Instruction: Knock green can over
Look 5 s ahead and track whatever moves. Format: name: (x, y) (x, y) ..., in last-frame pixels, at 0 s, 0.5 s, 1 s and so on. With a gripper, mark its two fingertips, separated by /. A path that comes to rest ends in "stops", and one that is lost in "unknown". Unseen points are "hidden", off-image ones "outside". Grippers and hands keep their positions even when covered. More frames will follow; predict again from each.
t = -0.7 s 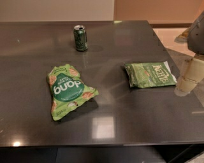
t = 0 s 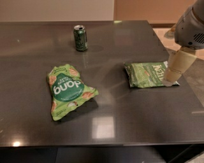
robot gripper: (167, 83)/(166, 36) (152, 77)/(153, 35) (137, 71)/(141, 34) (122, 64)/(130, 32) (107, 57)/(119, 31) (98, 53)/(111, 30) (91, 51)/(104, 30) (85, 49)/(98, 29) (79, 46)/(93, 28) (78, 42)/(85, 32) (77, 39)/(82, 33)

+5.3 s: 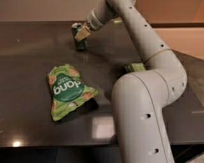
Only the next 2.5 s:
green soda can: (79, 36) (83, 37) (91, 39) (97, 42) (99, 44) (100, 46)
robot gripper: (76, 39)/(81, 33) (80, 40)/(84, 34) (89, 43)/(92, 36) (95, 46)/(98, 39) (98, 48)/(100, 41) (99, 50)/(101, 43)

